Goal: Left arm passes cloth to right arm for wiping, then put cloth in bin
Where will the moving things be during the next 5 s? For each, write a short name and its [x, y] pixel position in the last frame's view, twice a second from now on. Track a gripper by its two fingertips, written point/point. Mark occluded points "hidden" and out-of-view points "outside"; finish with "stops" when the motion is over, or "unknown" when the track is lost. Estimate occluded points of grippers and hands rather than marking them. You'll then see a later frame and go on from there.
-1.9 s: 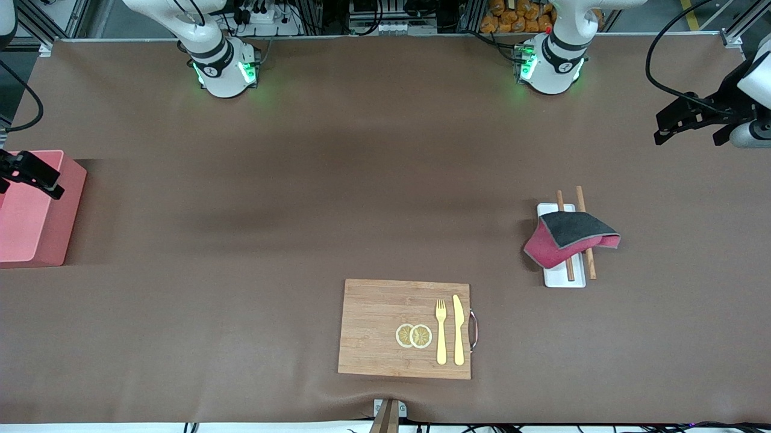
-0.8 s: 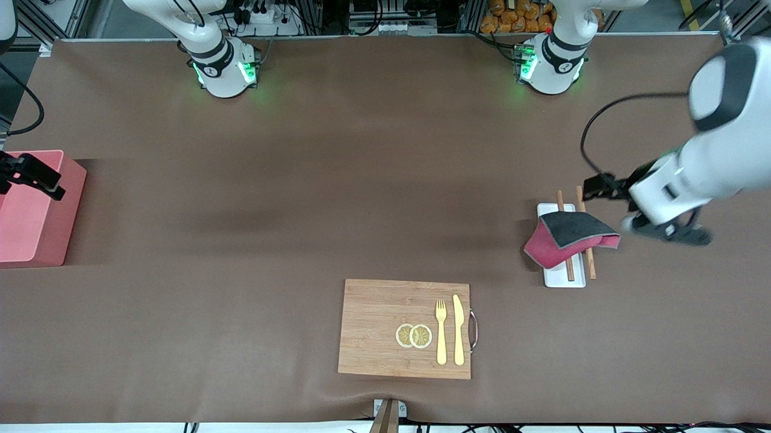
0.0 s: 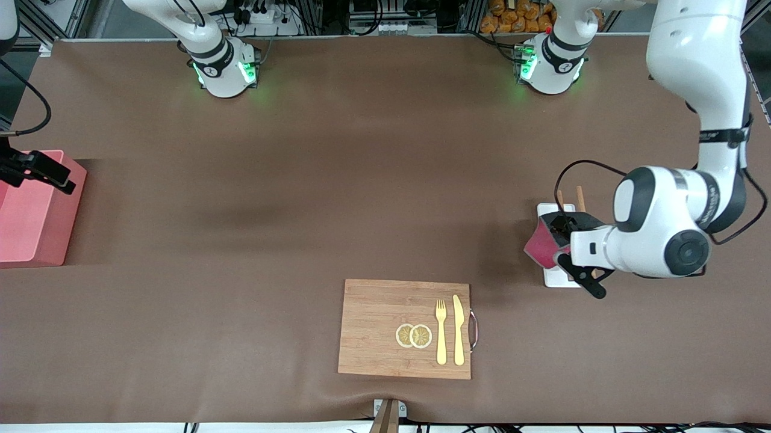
pink and grey cloth: [570, 237] [569, 237] [567, 237] [557, 237] [487, 213] [422, 199] [375, 197] [341, 194] [344, 193] [341, 190] [303, 195]
robot's left gripper: [554, 230]/[581, 254] [556, 230]/[581, 254] [558, 233]/[572, 245] [569, 236]/[570, 237] [494, 206]/[496, 207] [381, 177]/[382, 177] [343, 185]/[345, 185] [335, 187]/[337, 187] [335, 187]/[337, 187] [331, 185]/[338, 186] [335, 192]/[369, 194]
robot's right gripper: [23, 183]/[71, 190] [70, 171]/[104, 185] [101, 171]/[132, 189] [116, 165]/[143, 189] [172, 158]/[186, 195] [259, 161]/[267, 202] [295, 153]/[302, 193] [320, 148]/[326, 189] [338, 163]/[339, 176] [330, 173]/[330, 174] [287, 182]/[288, 183]

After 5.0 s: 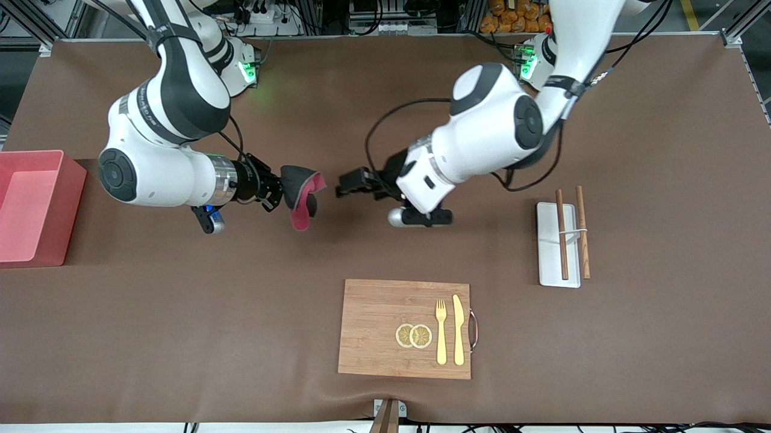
pink and grey cloth: [301, 195] [276, 217] [167, 227] [100, 223] [150, 225] [229, 224] [203, 215] [142, 203] [80, 191] [12, 179] [24, 200]
robot's left gripper: [339, 194]/[373, 196] [460, 206]/[502, 205] [564, 192]/[612, 191] [645, 155]/[698, 159] [640, 143]/[694, 148] [648, 141]/[702, 145] [657, 142]/[711, 145] [658, 142]/[713, 143] [658, 142]/[713, 143] [657, 142]/[712, 144] [649, 148]/[703, 150]
robot's right gripper: [286, 183]/[286, 183] [262, 208]/[262, 208] [138, 222]/[138, 223] [59, 229]/[60, 229] [139, 238]/[139, 238] [222, 242]/[223, 242] [265, 233]/[265, 233] [192, 232]/[192, 232] [72, 204]/[73, 204] outside [6, 205]/[6, 205]

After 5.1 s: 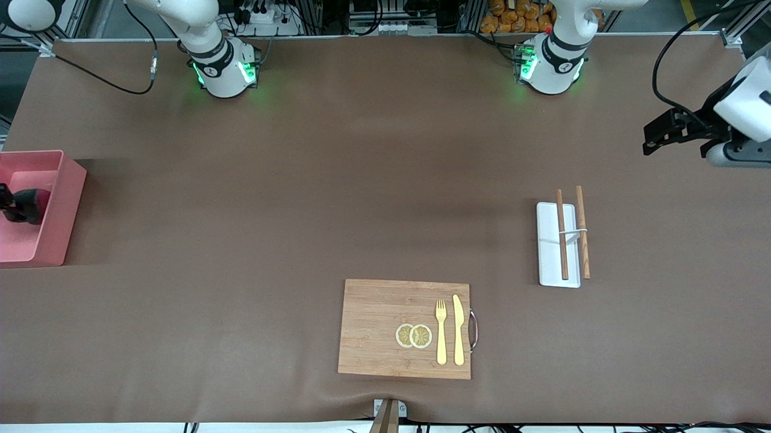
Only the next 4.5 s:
robot's left gripper: [646, 152]/[699, 153] [645, 158]/[698, 160] [653, 152]/[706, 153] [657, 135]/[711, 136] stops
robot's right gripper: [18, 208]/[20, 208] outside/[3, 199] outside [25, 206]/[60, 203] [51, 191]/[87, 193] [37, 176]/[78, 181] [8, 197]/[53, 204] [14, 192]/[61, 197] [20, 190]/[70, 194] [19, 190]/[69, 194]

